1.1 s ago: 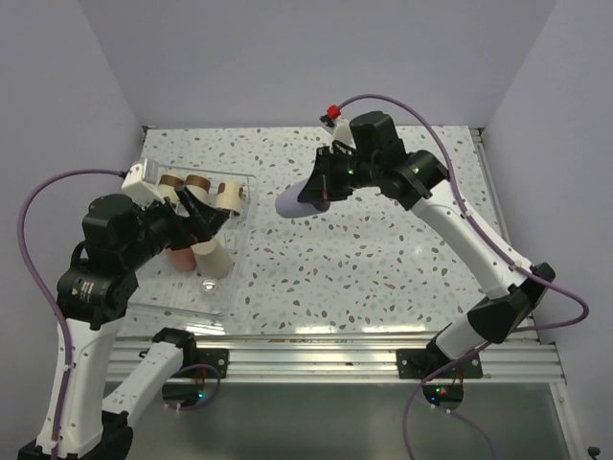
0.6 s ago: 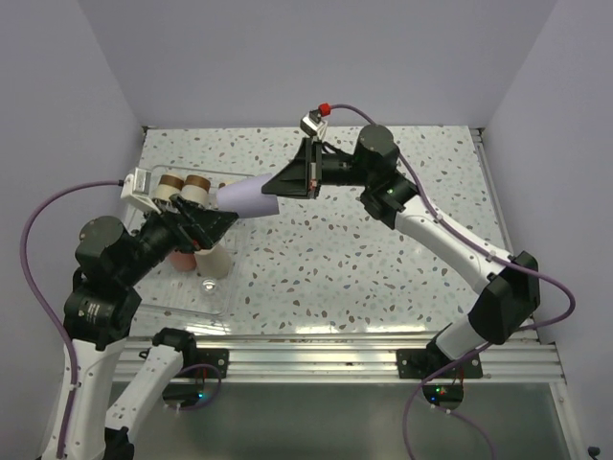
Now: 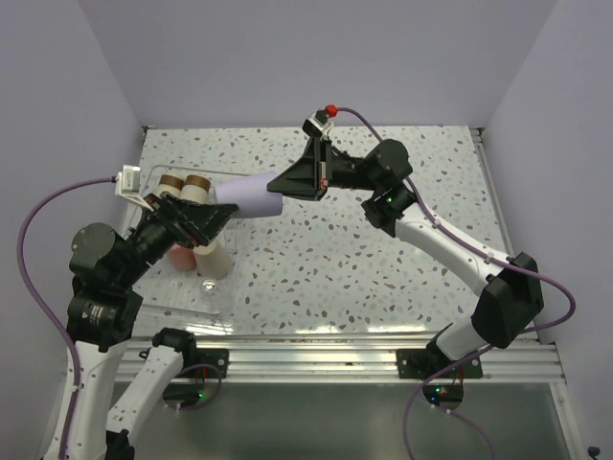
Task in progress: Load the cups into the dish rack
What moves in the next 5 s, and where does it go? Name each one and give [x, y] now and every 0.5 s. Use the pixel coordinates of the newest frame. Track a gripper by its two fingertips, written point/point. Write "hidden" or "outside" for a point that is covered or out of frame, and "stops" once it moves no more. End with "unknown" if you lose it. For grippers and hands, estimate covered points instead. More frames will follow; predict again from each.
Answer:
lavender cup: [250, 195] [249, 198] [233, 210] [194, 245] [180, 278] [178, 279] [182, 285] stops
robot's left gripper: [217, 204]/[235, 203] [226, 196]/[235, 197] [218, 197]/[232, 194] [170, 250]/[193, 237] [155, 274]/[180, 263] [159, 274]/[182, 263] [163, 277]/[186, 267] [158, 276]/[189, 261] [153, 262]/[185, 246] [137, 224]/[174, 208] [146, 234]/[186, 223]
robot's right gripper: [268, 188]/[267, 189] [267, 189]/[267, 190] [268, 189]/[267, 205] [279, 220]/[296, 227] [282, 228]/[300, 233] [281, 229]/[299, 235] [282, 228]/[300, 234] [284, 225]/[303, 231] [286, 220]/[307, 227] [263, 240]/[286, 238] [280, 295]/[305, 276]

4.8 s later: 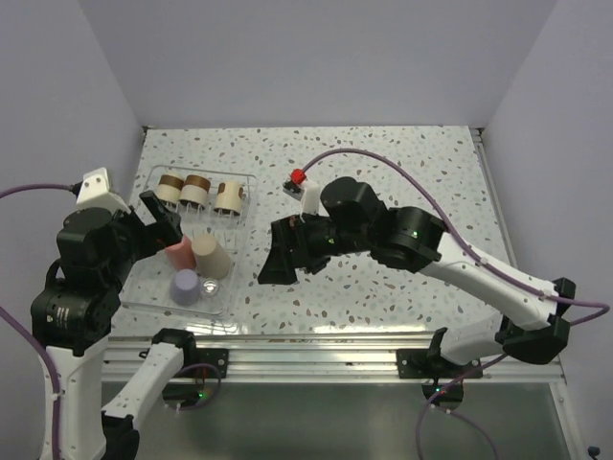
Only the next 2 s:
robot's left gripper: [137, 228]/[178, 215] [148, 235]/[187, 225] [130, 232]/[170, 221] [127, 229]/[169, 218] [149, 224]/[188, 217]
robot's right gripper: [259, 278]/[284, 264] [336, 297]/[357, 279] [343, 306]/[360, 284] [357, 326]/[367, 296] [343, 307]/[365, 280]

